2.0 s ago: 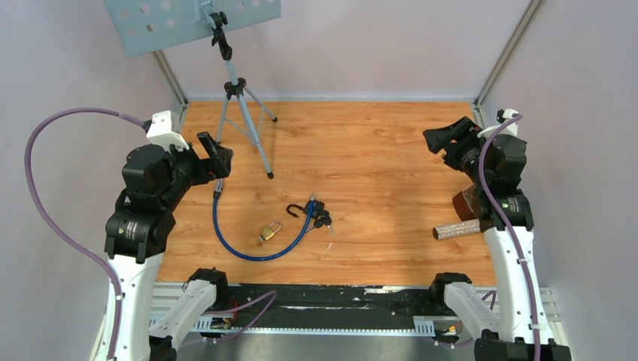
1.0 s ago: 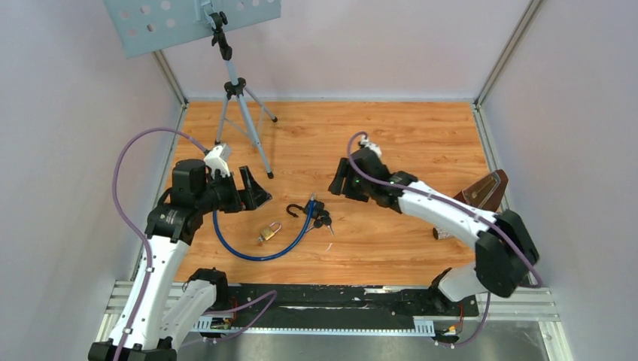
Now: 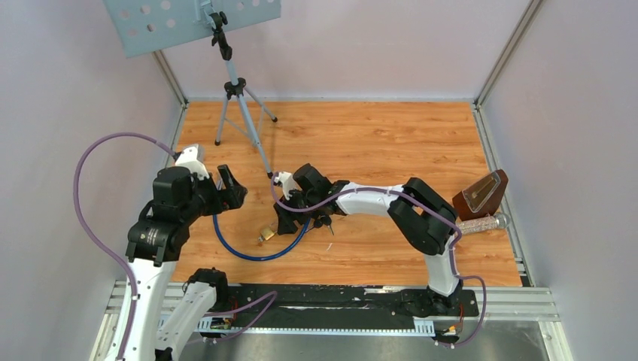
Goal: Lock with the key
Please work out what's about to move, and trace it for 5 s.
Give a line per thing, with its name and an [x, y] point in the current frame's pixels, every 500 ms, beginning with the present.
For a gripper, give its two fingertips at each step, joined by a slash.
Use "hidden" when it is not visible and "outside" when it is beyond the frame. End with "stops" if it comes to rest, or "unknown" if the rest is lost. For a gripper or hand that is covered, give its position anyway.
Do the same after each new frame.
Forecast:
brass padlock: [269, 232] [269, 232] [269, 232] [274, 216] [279, 200] [289, 186] [299, 181] [295, 179] [293, 178] [293, 174] [297, 165]
robot's left gripper: [217, 195]/[245, 189] [217, 201]/[246, 195] [214, 205]/[244, 199] [214, 206]/[243, 200] [227, 191]/[254, 190] [251, 168]/[273, 170] [282, 156]/[288, 175] [294, 174]/[294, 183] [293, 182]/[293, 186] [295, 172]/[295, 175] [297, 171]/[297, 171]
robot's right gripper: [279, 232]/[287, 221] [274, 228]/[278, 218] [272, 230]/[275, 222] [276, 224]/[277, 223] [280, 193]/[280, 192] [294, 177]/[295, 176] [307, 170]/[307, 170] [301, 168]/[302, 167] [300, 169]/[301, 169] [294, 164]/[303, 160] [323, 162]/[328, 153]

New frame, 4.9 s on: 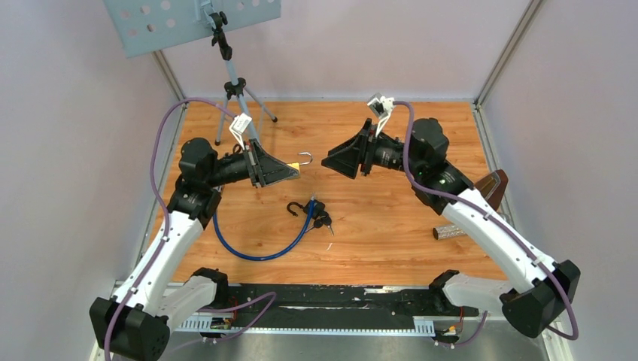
brass padlock: [297, 164] [296, 175] [296, 176] [296, 177] [296, 177] [295, 176] [295, 179] stops
robot's left gripper: [297, 170]/[298, 171] [295, 181]/[296, 182] [294, 182]/[294, 183] [295, 180]/[295, 181] [294, 182]/[295, 184] [293, 178]/[294, 180] [293, 181]/[294, 183] [292, 185]/[292, 187] stops
robot's right gripper: [322, 161]/[328, 153] [311, 157]/[311, 156] [304, 174]/[304, 172] [310, 157]/[311, 156] [299, 170]/[300, 169] [317, 197]/[323, 184] [316, 196]/[319, 171] [306, 192]/[306, 180] [301, 184]/[302, 182] [300, 199]/[302, 182] [305, 199]/[308, 181]

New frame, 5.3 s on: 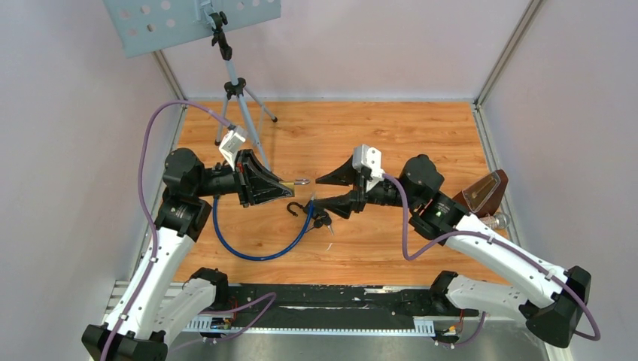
brass padlock: [293, 183] [292, 184] [293, 187] [292, 187] [290, 184] [288, 181] [287, 181] [292, 182] [298, 180] [296, 163] [297, 162]
robot's left gripper: [292, 188]/[292, 191] [291, 190]/[291, 192] [292, 192]/[292, 195] [292, 192]/[292, 194] [289, 186]/[289, 189] [290, 184]/[290, 187] [290, 184]/[290, 187] [293, 184]/[294, 187] [300, 179]/[301, 181] [297, 163]/[298, 163] [296, 162]/[296, 161]
robot's right gripper: [312, 201]/[315, 181] [306, 198]/[307, 181] [305, 197]/[308, 170] [302, 189]/[302, 185] [298, 191]/[298, 190] [295, 190]/[295, 189] [290, 190]/[290, 189] [287, 193]/[288, 192] [308, 206]/[317, 190] [306, 171]/[313, 166] [298, 159]/[300, 158]

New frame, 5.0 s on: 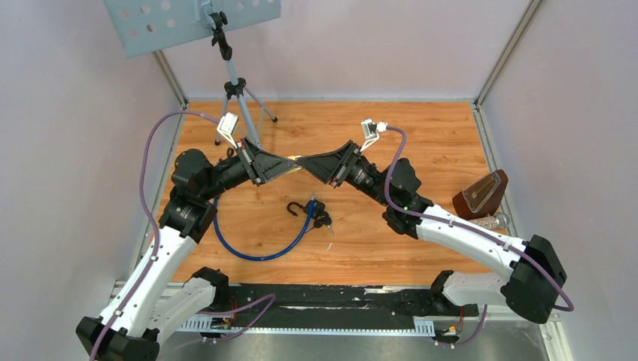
brass padlock: [297, 162] [292, 161] [296, 167] [298, 173] [297, 177] [298, 180] [319, 167] [357, 145] [360, 161] [361, 169] [363, 169]
robot's left gripper: [296, 162]/[297, 161] [290, 166]/[295, 165] [288, 166]/[295, 173] [291, 179]/[295, 192] [293, 185]/[295, 195] [292, 193]/[292, 194] [290, 196]/[290, 196] [318, 168]/[318, 168] [354, 147]/[354, 147] [356, 152]/[356, 152] [340, 158]/[359, 157]
robot's right gripper: [298, 159]/[300, 158] [300, 157]/[300, 157] [306, 159]/[307, 159] [306, 165]/[307, 165] [304, 169]/[304, 168] [304, 173]/[305, 172] [319, 162]/[320, 161] [363, 139]/[364, 140] [369, 163]/[370, 163] [364, 162]/[365, 163] [366, 152]/[380, 162]

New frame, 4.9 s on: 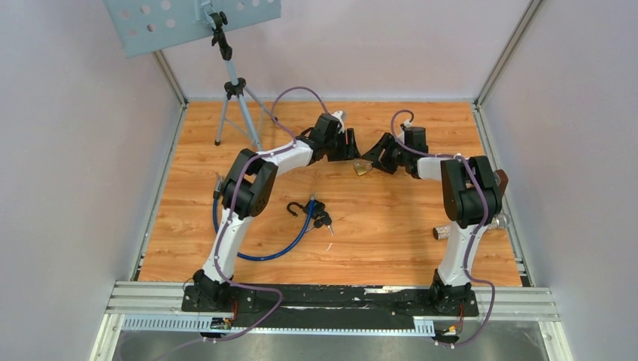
black padlock with keys: [309, 211] [309, 211] [309, 211] [308, 209] [309, 207] [313, 203] [316, 200] [319, 199] [320, 199] [324, 182] [330, 162]
robot's left gripper: [347, 159]/[361, 157] [318, 155]/[342, 155] [281, 165]/[308, 168] [261, 165]/[289, 172] [258, 166]/[286, 173] [250, 165]/[280, 171] [232, 165]/[264, 167] [230, 165]/[262, 167] [230, 167]/[262, 169] [249, 160]/[279, 167] [296, 147]/[318, 161]
robot's right gripper: [364, 156]/[373, 164] [374, 150]/[388, 157] [322, 201]/[341, 192] [305, 213]/[321, 196] [303, 208]/[323, 193] [308, 206]/[331, 200] [307, 199]/[332, 194] [312, 196]/[329, 191] [313, 194]/[327, 191] [321, 158]/[336, 159] [327, 142]/[338, 151]

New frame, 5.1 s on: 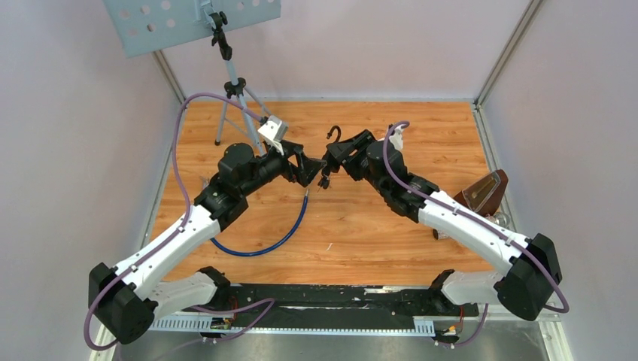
black padlock with keys: [331, 157] [335, 155] [333, 153] [330, 157] [329, 167] [327, 172] [325, 179] [324, 183] [325, 180] [328, 177] [325, 173]
robot's left gripper: [303, 147]/[325, 161] [316, 149]/[336, 164] [321, 150]/[338, 156] [329, 155]/[336, 157] [328, 176]/[334, 181] [324, 177]/[329, 184] [325, 190]/[328, 199] [328, 164]/[332, 193] [334, 160]/[339, 191] [337, 165]/[340, 194] [343, 170]/[344, 186]
robot's right gripper: [329, 146]/[338, 156] [335, 142]/[340, 154] [330, 141]/[334, 154] [327, 137]/[335, 158] [337, 150]/[351, 152] [339, 168]/[353, 153] [336, 174]/[336, 172] [338, 166]/[338, 164] [338, 168]/[337, 165] [344, 161]/[344, 158] [340, 156]/[340, 154]

